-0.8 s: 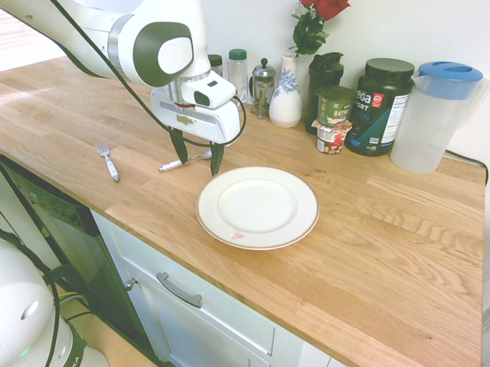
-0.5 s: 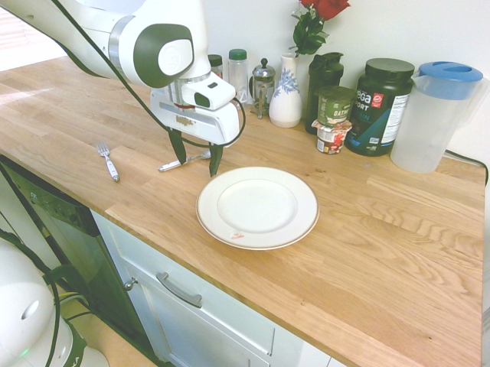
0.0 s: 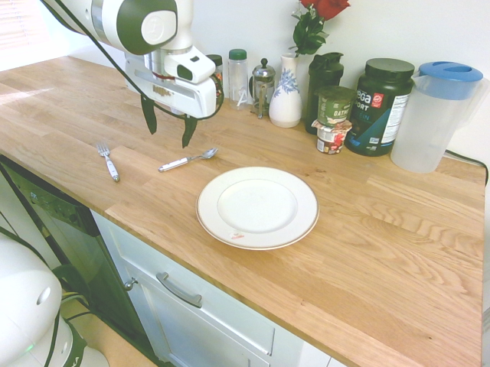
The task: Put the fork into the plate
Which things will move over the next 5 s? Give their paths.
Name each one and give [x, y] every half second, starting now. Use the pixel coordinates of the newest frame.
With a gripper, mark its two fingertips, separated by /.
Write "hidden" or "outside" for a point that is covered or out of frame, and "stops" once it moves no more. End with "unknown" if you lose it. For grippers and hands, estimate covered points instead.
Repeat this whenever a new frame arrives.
fork with white handle: [109, 161] [109, 161] [109, 161] [109, 161] [109, 162] [109, 162] [131, 147] [164, 125] [207, 132] [238, 156] [255, 182]
gripper: [187, 145]/[158, 132] [142, 140]/[110, 132] [123, 160]/[87, 156] [125, 164]/[89, 167] [120, 168]/[98, 170] [118, 172]/[106, 173] [123, 161]/[122, 161] [165, 130]/[164, 130] [214, 136]/[213, 136] [236, 166]/[235, 165] [256, 192]/[254, 192]

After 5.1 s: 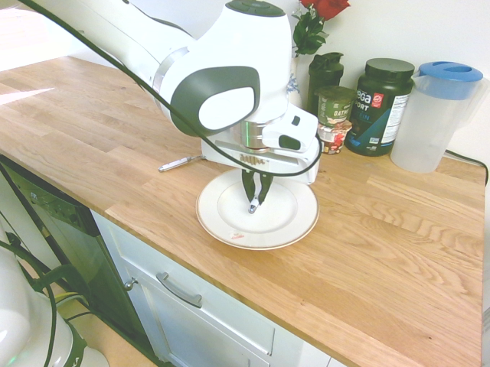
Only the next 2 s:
fork with white handle: [258, 190] [258, 200] [257, 205] stops
gripper: [258, 197]/[257, 197] [258, 210]/[257, 210] [257, 214]/[256, 214] [257, 215]/[256, 215] [257, 213]/[250, 211]

